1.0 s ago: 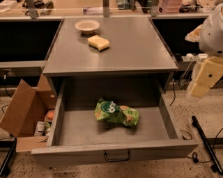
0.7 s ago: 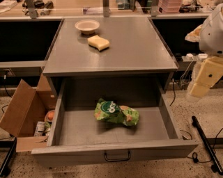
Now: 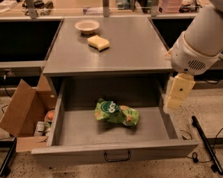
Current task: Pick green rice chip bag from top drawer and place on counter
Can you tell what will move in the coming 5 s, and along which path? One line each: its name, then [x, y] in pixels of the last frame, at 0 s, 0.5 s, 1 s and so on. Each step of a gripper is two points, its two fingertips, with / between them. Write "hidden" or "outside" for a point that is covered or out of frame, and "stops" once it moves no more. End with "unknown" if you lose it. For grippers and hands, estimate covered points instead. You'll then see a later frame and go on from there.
green rice chip bag: [116, 113] [116, 113] [116, 113] [116, 113] [116, 113] [116, 113] [116, 113] [116, 113] [115, 113] [119, 112] [129, 104]
robot gripper with yellow fingers: [168, 112]/[165, 56] [155, 122]/[151, 73] [148, 130]/[145, 84] [142, 130]/[138, 87] [138, 130]/[133, 90] [134, 129]/[130, 93] [129, 128]/[125, 95] [121, 125]/[119, 101] [116, 118]/[115, 108] [120, 115]/[119, 107] [130, 108]/[129, 99]

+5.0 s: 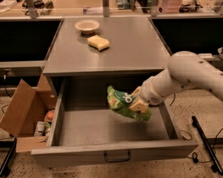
green rice chip bag: [129, 104] [138, 97] [137, 81] [135, 57] [133, 45] [134, 39] [136, 36] [141, 37] [146, 38] [146, 42] [145, 45]
robot gripper with yellow fingers: [130, 108]/[129, 99] [139, 103]/[139, 92] [138, 87]/[138, 76] [136, 63]/[136, 51] [134, 50]/[135, 37] [134, 44]/[135, 31] [136, 41]/[137, 29] [141, 41]/[142, 31] [146, 41]/[146, 32] [145, 43]/[147, 31] [144, 45]/[152, 23]

